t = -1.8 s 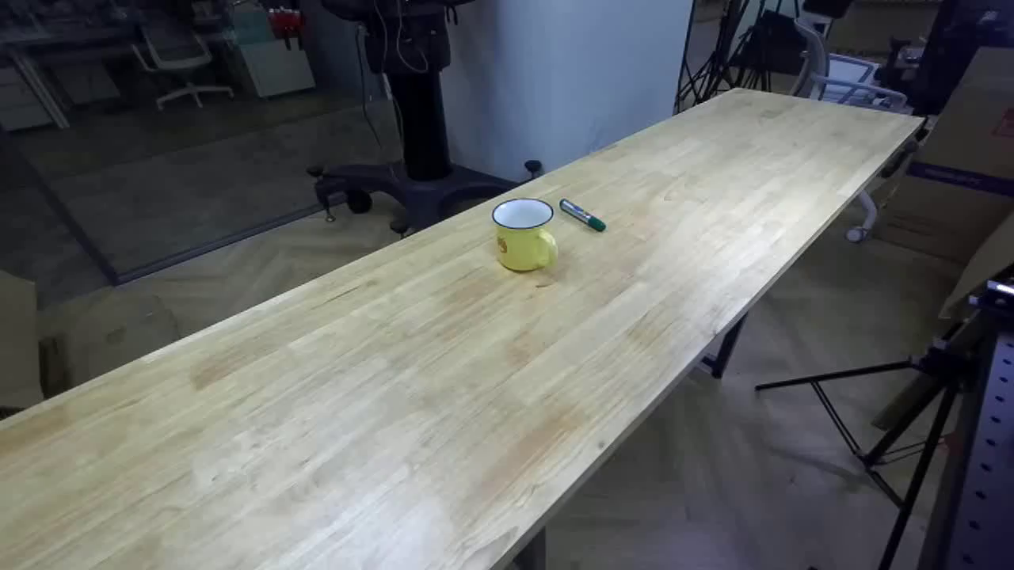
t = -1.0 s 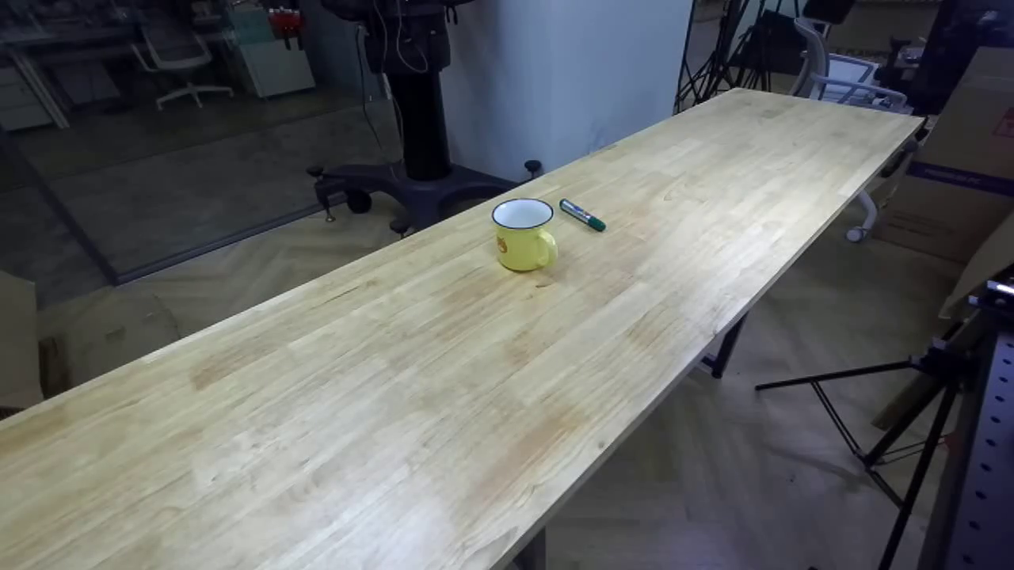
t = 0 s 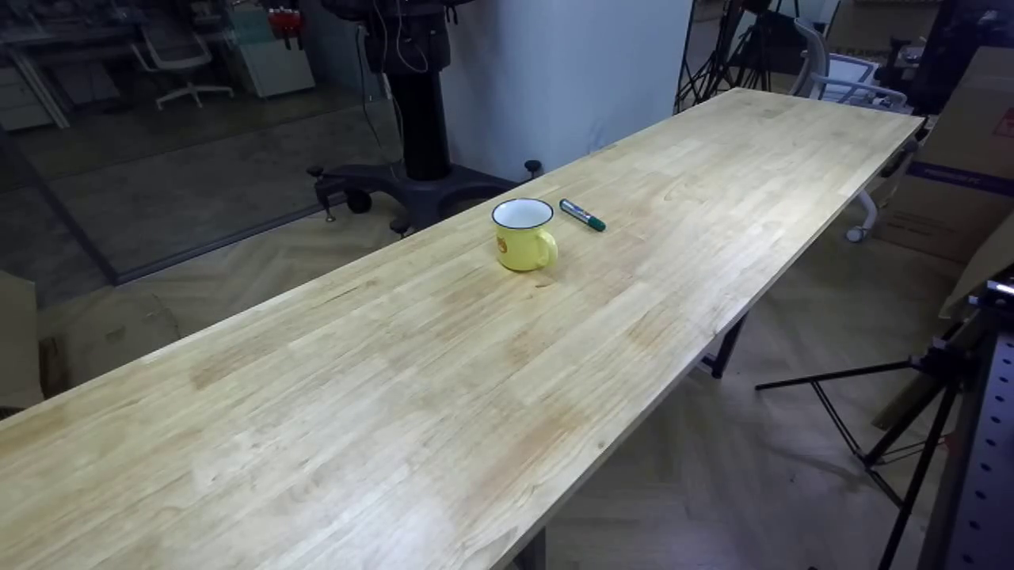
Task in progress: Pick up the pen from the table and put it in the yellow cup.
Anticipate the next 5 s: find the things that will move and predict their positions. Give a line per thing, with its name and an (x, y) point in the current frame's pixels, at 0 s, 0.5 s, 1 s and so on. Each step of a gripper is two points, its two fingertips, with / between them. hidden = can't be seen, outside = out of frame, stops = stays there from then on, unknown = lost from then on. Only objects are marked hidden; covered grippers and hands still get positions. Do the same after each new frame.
gripper: outside/(753, 4) outside/(712, 14) (752, 7)/(696, 28) (668, 63)/(620, 81) (601, 107)/(555, 117) (606, 121)/(564, 134) (614, 146)/(573, 160) (625, 174)/(588, 189) (623, 180)/(589, 197) (616, 188)/(584, 206) (617, 190)/(585, 208)

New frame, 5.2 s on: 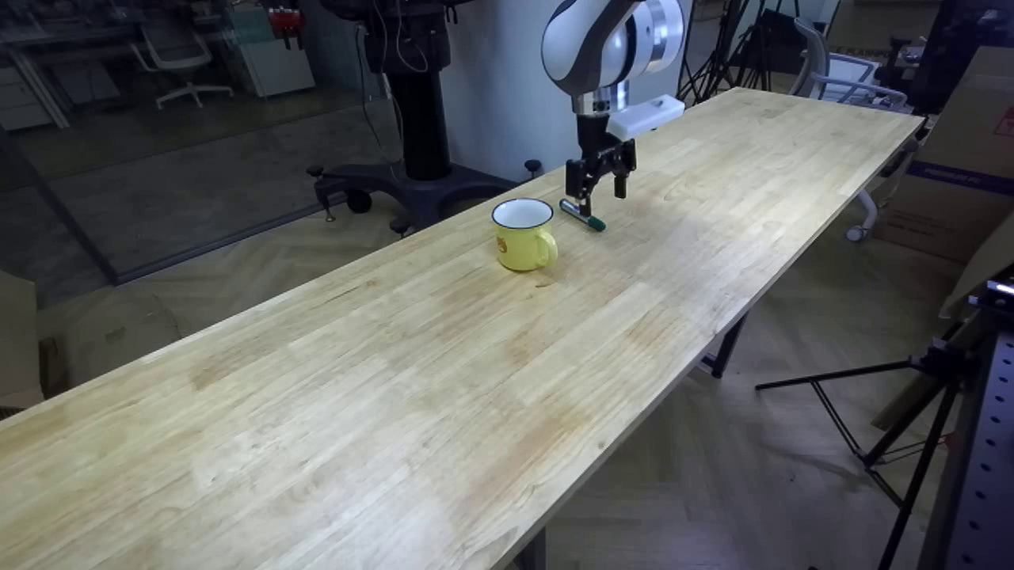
green marker pen: (583, 215) (583, 215) (586, 211) (583, 201) (564, 187) (553, 178) (561, 169) (576, 161) (566, 159) (554, 163) (543, 169)
gripper: (620, 197)/(588, 215) (612, 208)/(591, 219) (605, 213)/(598, 216) (602, 205)/(596, 209) (580, 190)/(573, 194) (568, 182)/(560, 186) (577, 172)/(568, 177) (594, 164)/(585, 169) (585, 161)/(576, 166) (561, 164)/(554, 169) (559, 168)/(551, 173)

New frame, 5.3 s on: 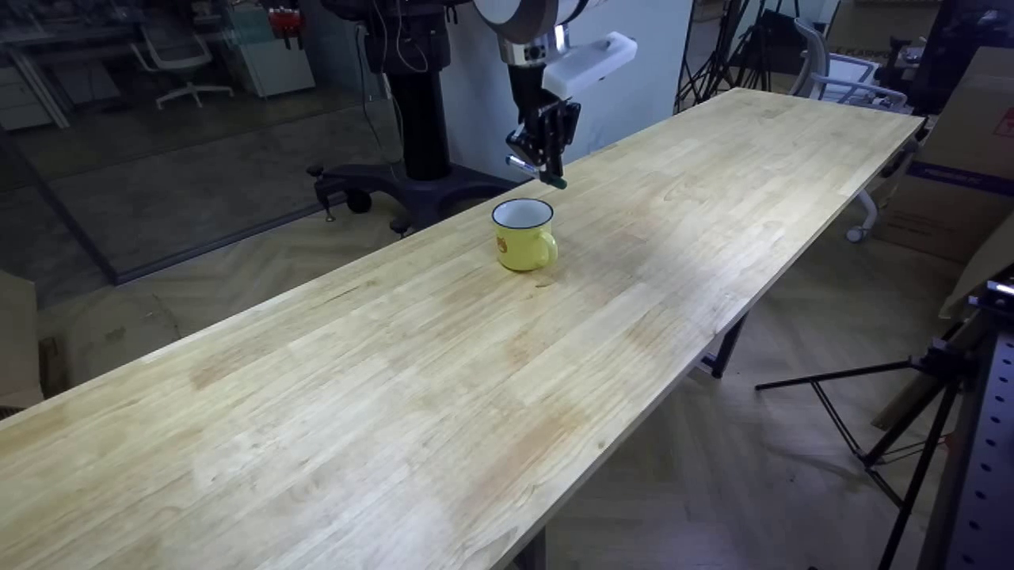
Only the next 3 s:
green marker pen: (537, 173) (505, 187) (488, 195) (483, 203) (480, 220) (478, 236) (477, 245)
yellow cup: (524, 234) (524, 234) (521, 233) (514, 234) (506, 242) (498, 250) (493, 255)
gripper: (555, 175)/(548, 181) (521, 189)/(514, 195) (504, 200)/(497, 207) (505, 203)/(497, 210) (521, 208)/(497, 232) (524, 203)/(488, 245) (516, 206)/(476, 248)

